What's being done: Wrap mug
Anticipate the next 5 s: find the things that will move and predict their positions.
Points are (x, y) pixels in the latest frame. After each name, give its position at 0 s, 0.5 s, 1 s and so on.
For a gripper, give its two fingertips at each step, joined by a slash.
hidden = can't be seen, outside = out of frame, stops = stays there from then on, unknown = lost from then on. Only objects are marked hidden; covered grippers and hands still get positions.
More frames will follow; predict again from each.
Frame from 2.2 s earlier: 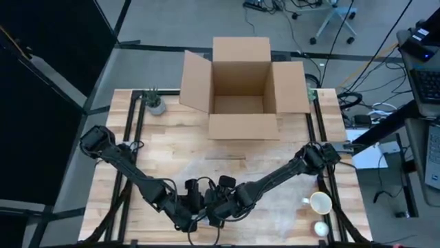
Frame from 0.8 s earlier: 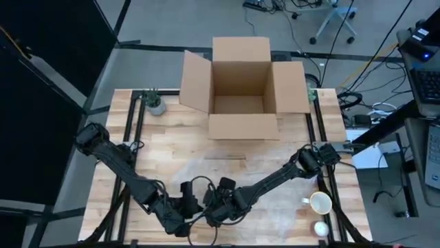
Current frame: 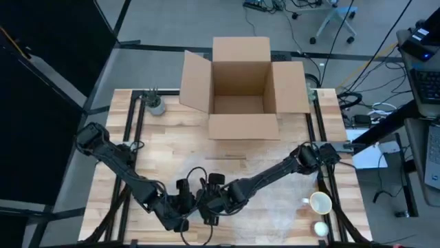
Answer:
pale blue mug: hidden hidden hidden hidden hidden (214, 206) (213, 207) (211, 209) (207, 213) stops
left gripper: (203, 201)/(201, 209) (199, 196)/(198, 207) (207, 196)/(206, 205) (208, 199)/(207, 204) (208, 201)/(206, 204) (208, 202)/(206, 205) (208, 203)/(206, 205) (208, 203)/(206, 205) (209, 204)/(207, 206) (211, 204)/(210, 207) (214, 205)/(212, 207)
right gripper: (198, 200)/(201, 207) (197, 198)/(200, 206) (198, 199)/(201, 207) (201, 198)/(203, 207) (204, 190)/(206, 200) (216, 178)/(218, 191) (215, 184)/(217, 196) (210, 194)/(211, 204) (207, 200)/(209, 209) (209, 202)/(210, 209) (212, 203)/(213, 209)

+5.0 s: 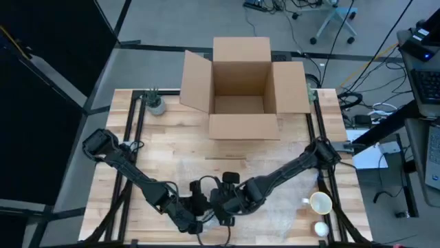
left gripper: (214, 205)/(212, 207) (216, 204)/(214, 209) (197, 194)/(195, 204) (180, 184)/(178, 197) (173, 191)/(171, 203) (179, 198)/(178, 203) (183, 196)/(183, 198) (181, 193)/(181, 197) (178, 189)/(180, 196) (171, 188)/(171, 198) (174, 191)/(175, 198)

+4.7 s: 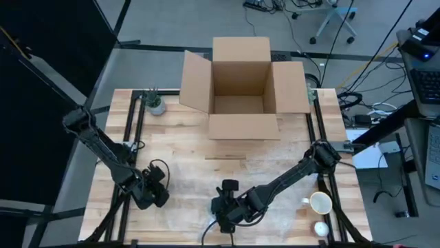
clear bubble wrap sheet: (203, 200) (204, 200) (209, 199) (210, 199) (211, 200) (213, 200) (215, 201) (213, 203) (211, 203) stops
pale blue mug: (217, 212) (217, 212) (217, 210) (216, 208) (214, 205) (212, 204) (211, 206) hidden hidden hidden (209, 206)
left gripper: (168, 187)/(168, 198) (177, 193)/(179, 198) (190, 192)/(190, 193) (198, 192)/(197, 193) (204, 192)/(203, 194) (210, 197)/(209, 198) (213, 200)/(212, 202) (211, 199)/(210, 202) (207, 197)/(207, 203) (202, 196)/(202, 204) (192, 193)/(191, 201)
right gripper: (213, 207)/(214, 211) (213, 207)/(214, 211) (212, 206)/(213, 211) (213, 205)/(215, 212) (215, 204)/(217, 213) (216, 203)/(218, 212) (212, 196)/(214, 206) (208, 196)/(211, 204) (208, 199)/(210, 206) stops

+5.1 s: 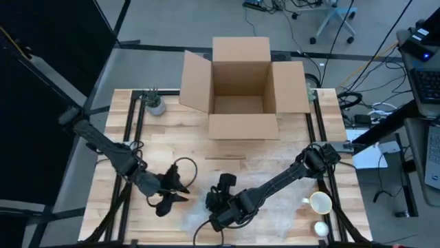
left gripper: (190, 192)/(189, 200) (187, 195)/(187, 204) (191, 204)/(190, 212) (201, 202)/(200, 210) (207, 200)/(207, 207) stops
right gripper: (208, 202)/(210, 207) (208, 202)/(210, 207) (208, 202)/(210, 207) (208, 202)/(210, 207) (207, 202)/(209, 208) (209, 199)/(211, 206) (213, 195)/(215, 203) (216, 190)/(219, 200) (216, 189)/(218, 199) (214, 189)/(216, 199) (211, 194)/(213, 202)

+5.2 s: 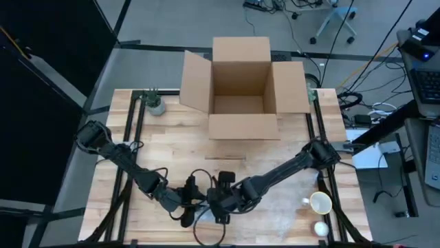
left gripper: (210, 199)/(209, 205) (210, 199)/(209, 205) (210, 199)/(209, 205) (210, 199)/(209, 205) (210, 199)/(209, 205) (210, 199)/(209, 205) (210, 199)/(209, 205) (207, 198)/(207, 206) (194, 197)/(194, 205) (193, 199)/(193, 207) (205, 204)/(204, 211)

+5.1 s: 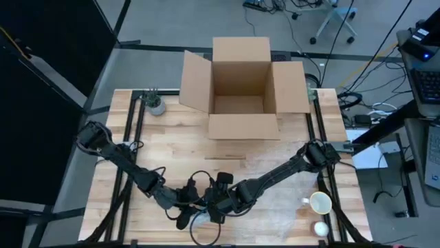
right gripper: (206, 200)/(208, 206) (207, 197)/(209, 205) (208, 195)/(210, 203) (224, 187)/(227, 197) (223, 190)/(225, 202) (215, 195)/(218, 207) (213, 198)/(215, 209) (211, 202)/(213, 211) (210, 200)/(212, 209) (210, 194)/(212, 204) (210, 190)/(212, 200)

